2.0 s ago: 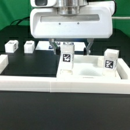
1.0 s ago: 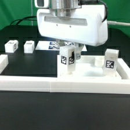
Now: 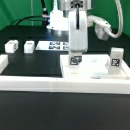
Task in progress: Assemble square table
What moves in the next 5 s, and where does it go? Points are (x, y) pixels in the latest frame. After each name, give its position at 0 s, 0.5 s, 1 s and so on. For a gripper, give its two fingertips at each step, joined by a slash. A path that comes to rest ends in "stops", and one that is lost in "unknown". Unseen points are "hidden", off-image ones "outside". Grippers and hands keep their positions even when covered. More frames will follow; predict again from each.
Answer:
gripper: (77, 56)/(78, 60) (67, 57)/(81, 62) (59, 57)/(82, 59) (63, 50)/(88, 52) (66, 56)/(91, 57) (63, 59)/(83, 60) (69, 58)/(79, 60) (72, 58)/(78, 61) (77, 59)/(76, 62) (72, 57)/(79, 63) (63, 57)/(81, 62)

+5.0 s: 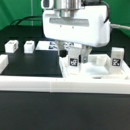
white square tabletop: (91, 69) (91, 69) (91, 69) (91, 69) (92, 69) (93, 69) (95, 70) (96, 70) stops
white table leg: (117, 61) (117, 61) (117, 61) (117, 61) (117, 62) (117, 62) (118, 62) stops
gripper: (63, 57)/(81, 62) (63, 59)/(88, 61) (67, 57)/(91, 59) (71, 58)/(86, 60) (72, 58)/(81, 60) (77, 58)/(79, 62) (79, 58)/(76, 62) (77, 55)/(79, 62) (72, 55)/(84, 62) (61, 57)/(84, 60) (63, 58)/(80, 60)

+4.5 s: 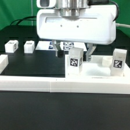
gripper: (61, 57)/(84, 60) (63, 58)/(80, 60) (66, 58)/(73, 60) (70, 57)/(70, 61) (72, 57)/(69, 61) (68, 58)/(78, 64) (64, 59)/(85, 63) (61, 60)/(86, 61) (68, 61)/(92, 62) (71, 61)/(86, 62) (71, 61)/(81, 63)

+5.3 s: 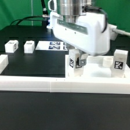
white table leg: (76, 63) (75, 63) (74, 62) (72, 62) (71, 62) (71, 62) (71, 62) (70, 61) (68, 60) stops
white square tabletop: (97, 71) (97, 71) (96, 70) (94, 70) (94, 70) (94, 70) (94, 70) (93, 70) (91, 69) stops
white table leg: (119, 64) (119, 64) (118, 64) (116, 63) (116, 63) (116, 63) (116, 63) (115, 63) (112, 63) stops
gripper: (74, 60)/(80, 64) (77, 60)/(77, 64) (77, 60)/(72, 64) (75, 59)/(70, 63) (76, 55)/(75, 63) (70, 56)/(80, 63) (59, 59)/(80, 64) (64, 60)/(74, 63) (63, 60)/(71, 63) (61, 59)/(71, 63) (59, 58)/(74, 64)

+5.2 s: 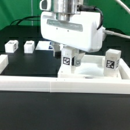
gripper: (59, 58)/(74, 64) (59, 58)/(74, 64) (63, 42)/(82, 44) (61, 43)/(83, 45) (63, 36)/(88, 36) (63, 37)/(87, 37) (59, 48)/(81, 50) (58, 49)/(80, 50) (49, 59)/(69, 61) (49, 63)/(69, 65) (50, 63)/(67, 65)

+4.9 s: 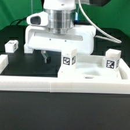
white table leg: (69, 60) (64, 60) (59, 59) (54, 56) (52, 56) (56, 56) (64, 56) (71, 55) (73, 54) hidden hidden
white square tabletop: (91, 69) (87, 69) (80, 67) (69, 64) (67, 63) (68, 63) (65, 62) (61, 62) (54, 61) (55, 61) (55, 63)
white table leg: (112, 63) (108, 63) (101, 60) (92, 55) (90, 53) (92, 52) (88, 49) (82, 46) (72, 43) hidden hidden
gripper: (49, 63)/(69, 65) (58, 64)/(60, 64) (53, 62)/(55, 62) (40, 62)/(42, 62) (38, 62)/(40, 62) (39, 62)/(40, 62) (43, 65)/(45, 64) (46, 67)/(47, 67) (46, 71)/(46, 70) (48, 71)/(48, 70) (69, 76)/(68, 75)

